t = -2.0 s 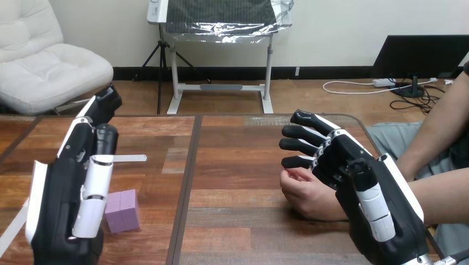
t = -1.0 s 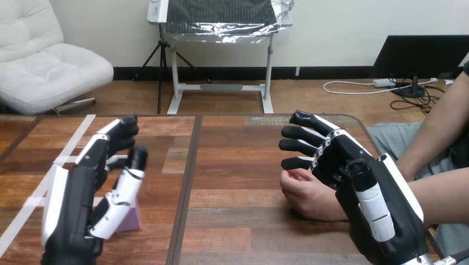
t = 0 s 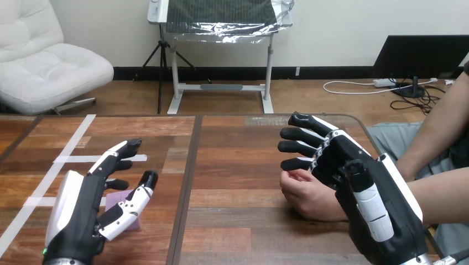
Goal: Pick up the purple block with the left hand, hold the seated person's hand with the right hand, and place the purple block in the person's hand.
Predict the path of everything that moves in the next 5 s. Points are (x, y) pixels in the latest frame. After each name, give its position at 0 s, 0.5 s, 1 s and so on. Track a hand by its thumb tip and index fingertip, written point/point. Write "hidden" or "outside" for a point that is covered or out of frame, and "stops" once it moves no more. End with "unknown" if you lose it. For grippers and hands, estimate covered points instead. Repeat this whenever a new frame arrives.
left robot hand: (152, 173)/(140, 141) (147, 176)/(135, 144) (142, 179)/(130, 147) (139, 182)/(126, 150) (142, 186)/(127, 154) (144, 192)/(128, 160) (145, 203)/(129, 171) (146, 211)/(131, 178) (146, 216)/(131, 179) (145, 220)/(132, 181) (143, 221)/(133, 180)

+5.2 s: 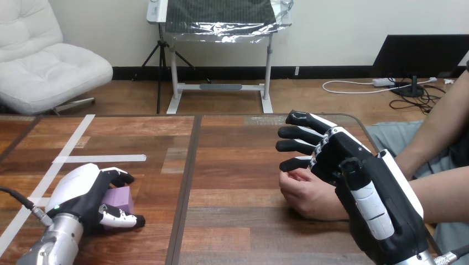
purple block: (116, 206) (116, 206) (112, 210) (112, 211) (112, 212) (112, 213) (117, 200) (121, 187) (126, 173) (129, 171) (131, 168)
left robot hand: (143, 221)/(133, 180) (142, 220)/(134, 188) (141, 220)/(129, 194) (142, 219)/(128, 195) (144, 219)/(129, 195) (145, 219)/(130, 195) (152, 206)/(137, 181) (160, 193)/(144, 167) (167, 180)/(150, 153) (171, 177)/(153, 149) (174, 174)/(156, 146)
right robot hand: (350, 161)/(287, 119) (350, 161)/(288, 119) (352, 161)/(288, 119) (351, 160)/(288, 119) (349, 160)/(289, 119) (348, 159)/(289, 119) (343, 157)/(291, 117) (338, 156)/(292, 116) (333, 154)/(294, 115) (329, 165)/(303, 118) (326, 175)/(311, 121)

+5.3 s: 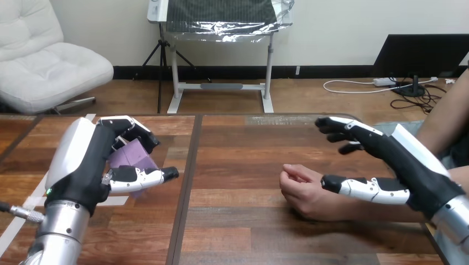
right robot hand: (323, 182)/(317, 122) (332, 193)/(328, 136) (338, 207)/(336, 149) (339, 213)/(336, 154) (343, 220)/(337, 154) (348, 229)/(334, 159) (351, 233)/(332, 163) (353, 235)/(330, 166) (354, 233)/(331, 166) (355, 232)/(333, 167) (357, 229)/(336, 166)

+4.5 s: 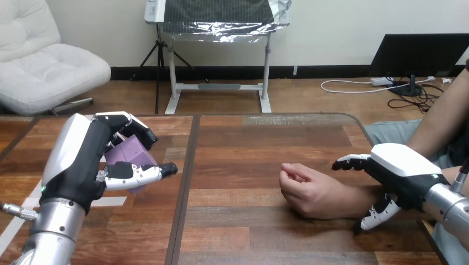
purple block: (130, 163) (131, 163) (131, 163) (131, 162) (130, 161) (128, 160) (125, 160) (122, 157) stops
left robot hand: (176, 168)/(156, 140) (176, 168)/(157, 140) (177, 168)/(157, 140) (177, 168)/(157, 140) (176, 167)/(156, 139) (174, 166)/(154, 138) (171, 165)/(151, 136) stops
right robot hand: (355, 232)/(333, 167) (357, 229)/(336, 166) (358, 225)/(338, 167) (355, 222)/(340, 170) (352, 222)/(344, 176) (353, 223)/(347, 180) (361, 231)/(346, 180) (363, 233)/(346, 180) (364, 233)/(348, 182) (364, 232)/(352, 184) (362, 230)/(356, 185)

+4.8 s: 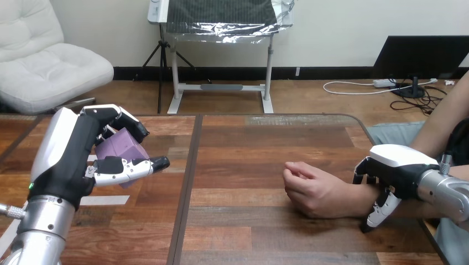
purple block: (122, 157) (122, 157) (123, 157) (127, 160) (137, 169) (146, 172) (157, 168) (170, 162) (184, 156) (197, 150) (213, 141)
left robot hand: (169, 162)/(148, 134) (169, 162)/(148, 134) (169, 161)/(149, 134) (171, 162)/(151, 136) (178, 169)/(159, 145) (185, 171)/(166, 149) (193, 167)/(175, 146) (205, 161)/(187, 140) (218, 155)/(201, 134) (230, 149)/(214, 129) (246, 141)/(231, 120)
right robot hand: (363, 231)/(355, 184) (362, 230)/(357, 185) (362, 228)/(357, 184) (362, 226)/(357, 182) (361, 220)/(355, 179) (355, 211)/(350, 168) (346, 198)/(341, 154) (340, 194)/(335, 151) (334, 192)/(329, 150) (329, 190)/(323, 149) (321, 189)/(314, 148)
person's hand: (286, 163)/(289, 176) (287, 165)/(289, 177) (288, 164)/(282, 176) (289, 162)/(275, 175) (289, 157)/(266, 181) (286, 146)/(254, 182) (279, 128)/(241, 167) (270, 125)/(234, 169) (261, 126)/(228, 175) (252, 127)/(222, 182) (245, 125)/(215, 179)

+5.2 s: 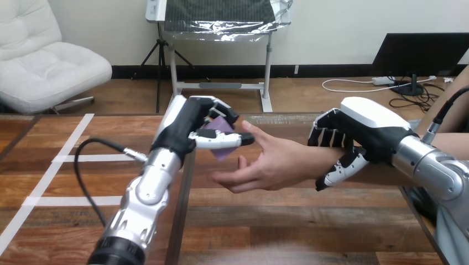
purple block: (219, 138) (232, 133) (235, 131) (238, 133) (241, 134) (245, 136) (248, 138) (250, 138) (251, 138) stops
left robot hand: (253, 138)/(237, 117) (266, 134)/(251, 113) (268, 132)/(254, 111) (272, 134)/(257, 112) (276, 136)/(261, 114) (280, 138)/(268, 113) (285, 139)/(276, 111) (289, 133)/(275, 113) (288, 129)/(270, 113) (283, 127)/(264, 112) (279, 126)/(258, 111)
right robot hand: (317, 189)/(310, 147) (311, 186)/(304, 144) (311, 188)/(304, 145) (311, 190)/(305, 148) (312, 192)/(306, 150) (313, 194)/(307, 153) (312, 196)/(308, 154) (305, 196)/(302, 152) (301, 194)/(299, 150) (300, 192)/(298, 149) (298, 189)/(297, 147)
person's hand: (243, 123)/(213, 176) (240, 116)/(216, 147) (243, 113)/(219, 144) (246, 114)/(222, 144) (250, 116)/(225, 146) (254, 119)/(228, 148) (257, 121)/(232, 149) (259, 121)/(233, 150) (261, 123)/(234, 151) (264, 125)/(235, 152) (268, 127)/(236, 153)

